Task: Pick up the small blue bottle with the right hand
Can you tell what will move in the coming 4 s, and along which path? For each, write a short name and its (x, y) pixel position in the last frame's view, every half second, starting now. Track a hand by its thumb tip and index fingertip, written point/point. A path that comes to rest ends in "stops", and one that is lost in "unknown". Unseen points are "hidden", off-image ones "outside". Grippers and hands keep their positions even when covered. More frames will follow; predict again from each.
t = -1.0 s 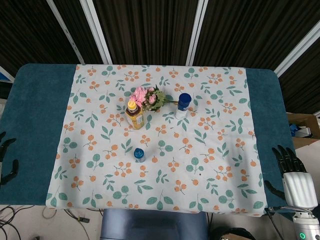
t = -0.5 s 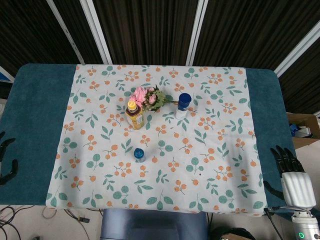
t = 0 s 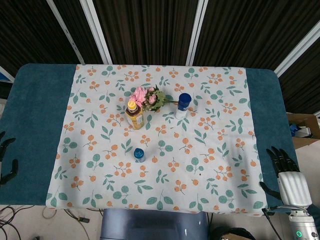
small blue bottle: (139, 155) (139, 155) (139, 155) (139, 155) (139, 155) (139, 155) (139, 155) (139, 153) (155, 143)
right robot hand: (261, 182)/(267, 149) (234, 181)/(234, 145) (198, 170)/(195, 135) (172, 168)/(167, 137) (153, 168)/(148, 142) (145, 166)/(139, 144) (139, 164)/(134, 146) (139, 160)/(136, 146) (153, 149)/(152, 136)

